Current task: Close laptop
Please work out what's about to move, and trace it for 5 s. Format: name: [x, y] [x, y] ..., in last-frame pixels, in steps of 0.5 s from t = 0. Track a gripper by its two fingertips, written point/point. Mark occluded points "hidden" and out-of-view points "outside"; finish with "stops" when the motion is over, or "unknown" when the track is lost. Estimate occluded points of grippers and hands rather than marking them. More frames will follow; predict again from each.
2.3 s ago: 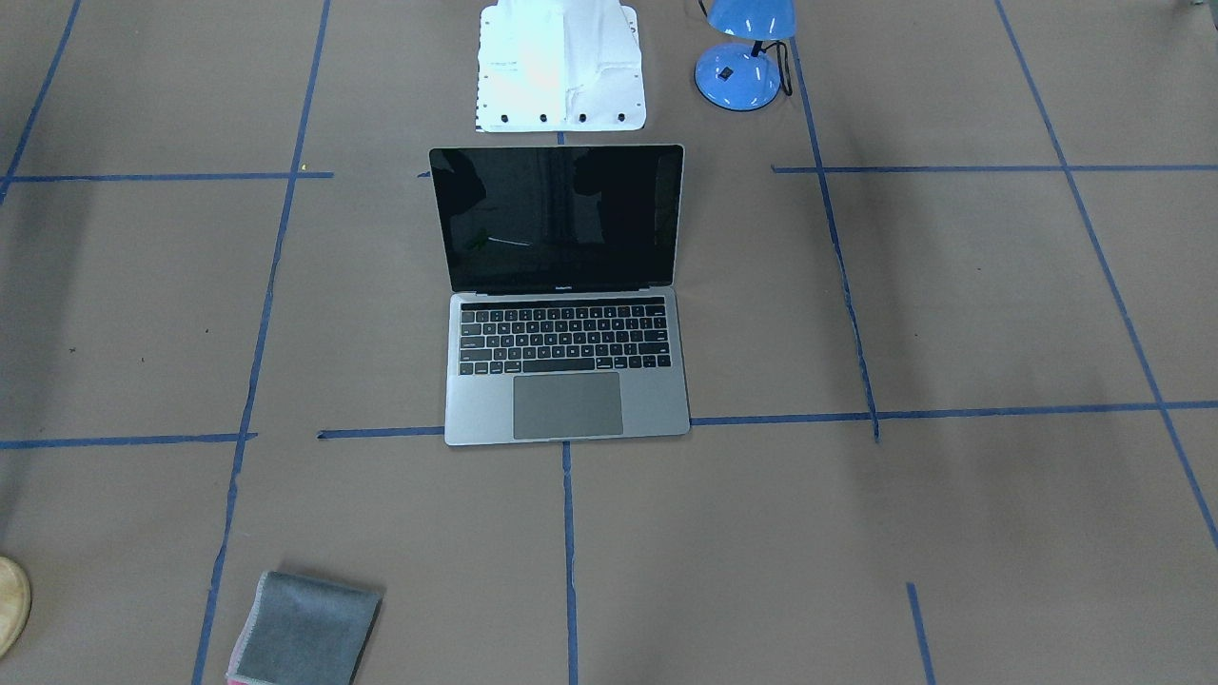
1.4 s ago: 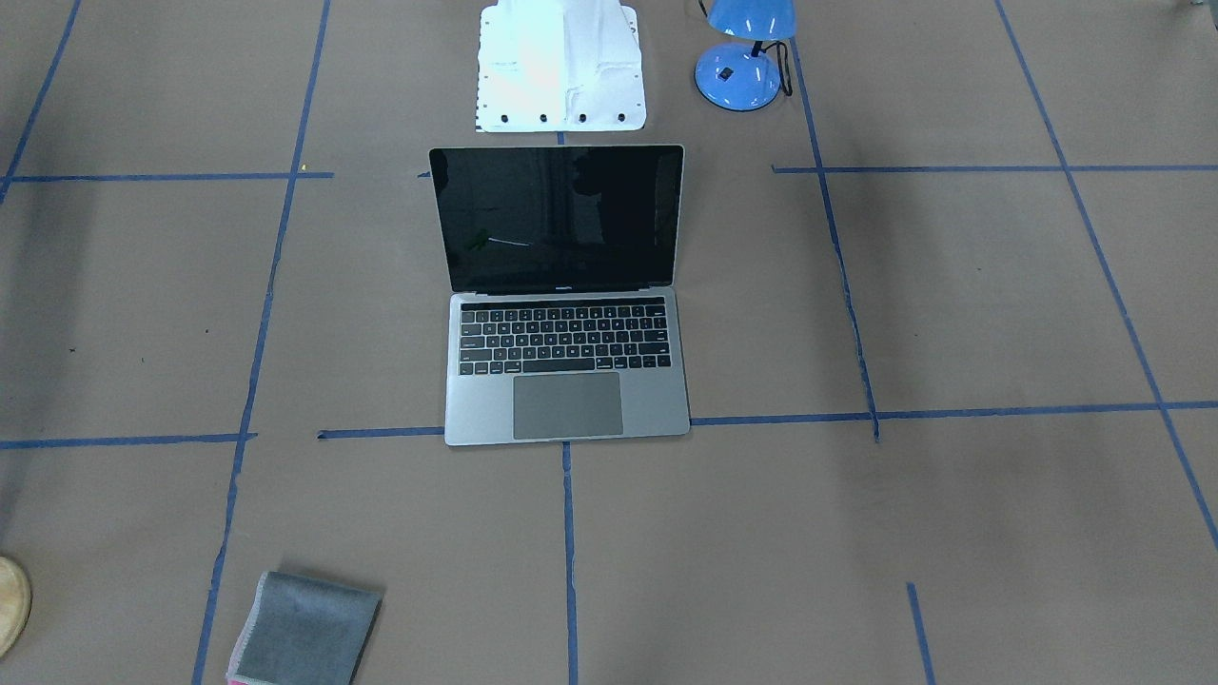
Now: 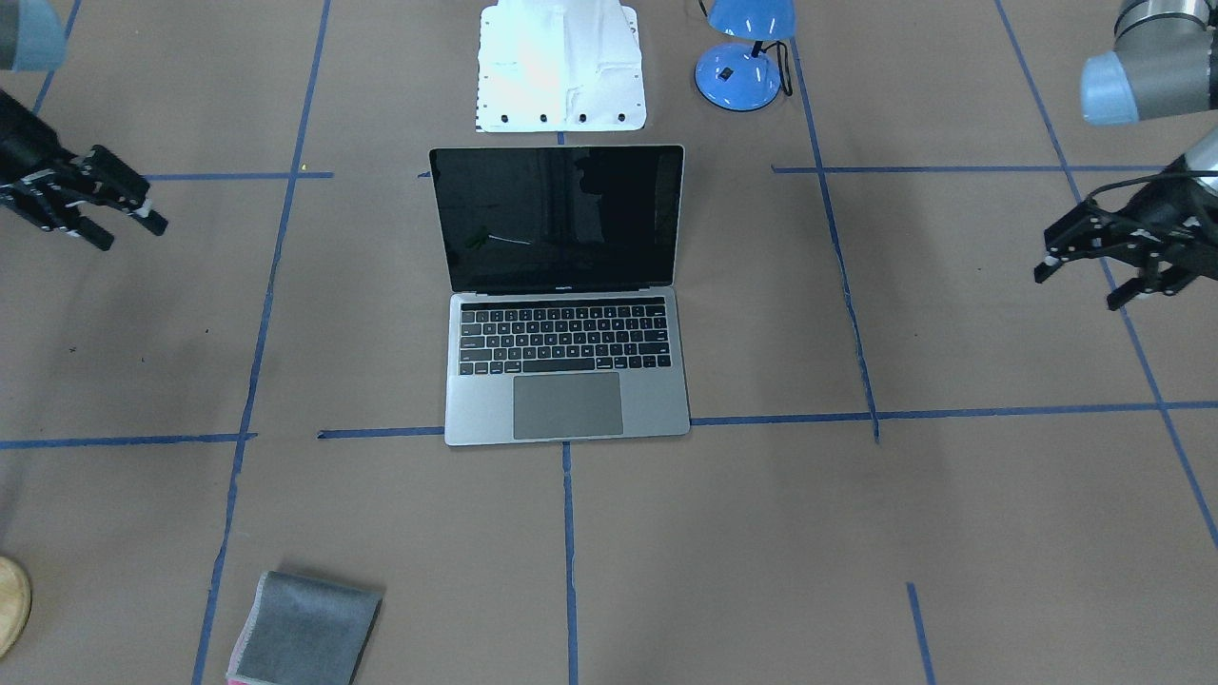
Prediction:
silver laptop: [563, 293] [563, 293] [563, 293] [563, 293] [563, 293] [563, 293] [563, 293] [563, 293] [563, 299] [563, 305] [564, 319]
robot's left gripper: [1125, 308]/[1053, 282] [922, 260]/[871, 232] [805, 213]/[761, 182] [719, 184]/[694, 165] [675, 171]/[675, 171] [664, 165]/[664, 165] [662, 157]/[662, 157] [661, 154]/[660, 153] [663, 158]/[662, 157] [672, 177]/[672, 177] [671, 215]/[671, 214]
robot's right gripper: [155, 234]/[100, 249] [295, 194]/[247, 209] [351, 154]/[313, 168] [400, 148]/[391, 152] [420, 151]/[420, 151] [432, 152]/[432, 152] [435, 151]/[435, 151] [436, 156]/[436, 156] [436, 172]/[436, 172] [448, 185]/[448, 185] [443, 213]/[443, 213]

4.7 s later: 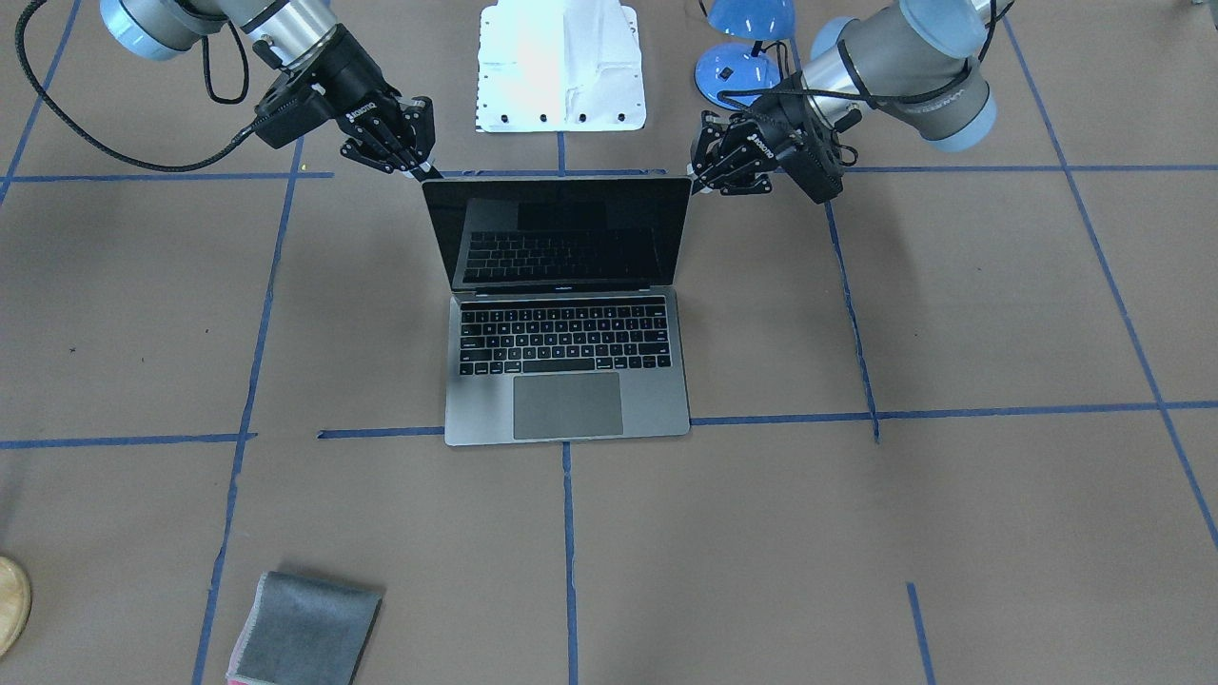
silver laptop: [563, 308] [564, 327] [565, 347] [565, 365] stops
robot's left gripper: [674, 192]/[673, 192] [671, 229]/[671, 228] [672, 270]/[671, 269] [679, 301]/[679, 300] [677, 322]/[677, 322] [676, 364]/[675, 364] [676, 394]/[676, 394] [689, 392]/[672, 389] [791, 363]/[726, 362] [984, 355]/[906, 345] outside/[1140, 317]
robot's right gripper: [443, 192]/[443, 192] [442, 231]/[442, 231] [441, 260]/[441, 260] [454, 307]/[454, 307] [460, 350]/[460, 350] [456, 386]/[456, 386] [458, 407]/[458, 407] [450, 411]/[418, 410] [370, 425]/[297, 421] [142, 403]/[49, 411] outside

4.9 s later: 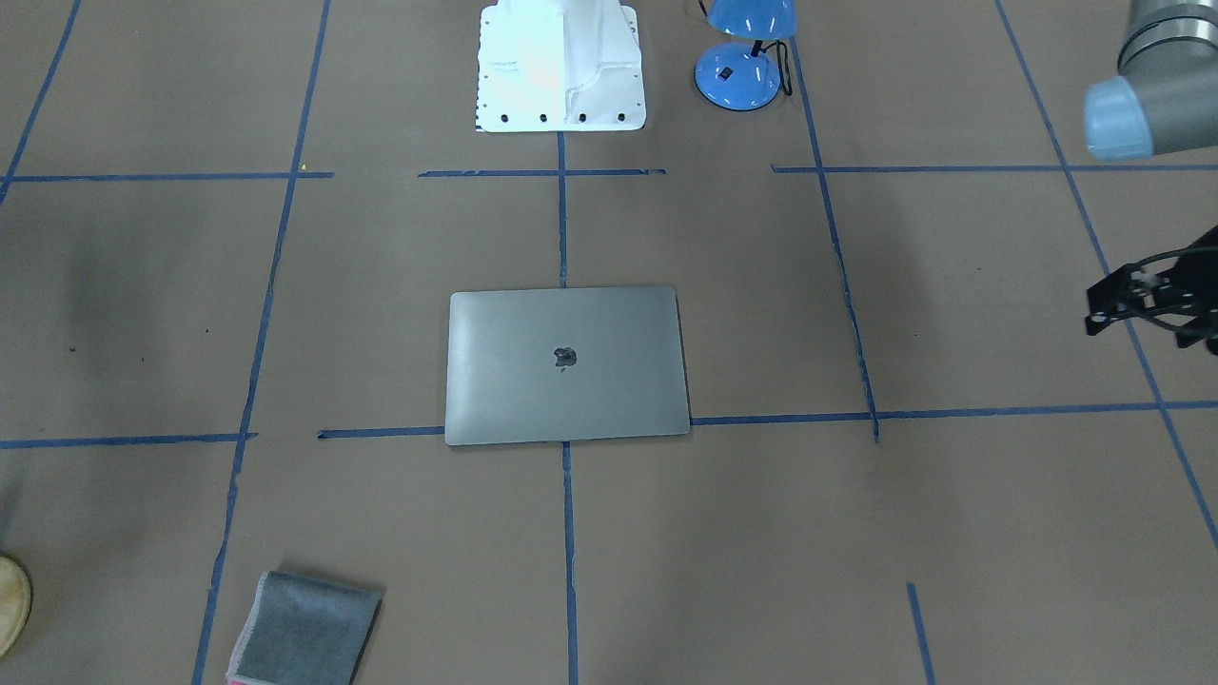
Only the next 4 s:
robot's left gripper: [1173, 344]/[1088, 331] outside/[1192, 272] outside/[1216, 225] outside outside stops

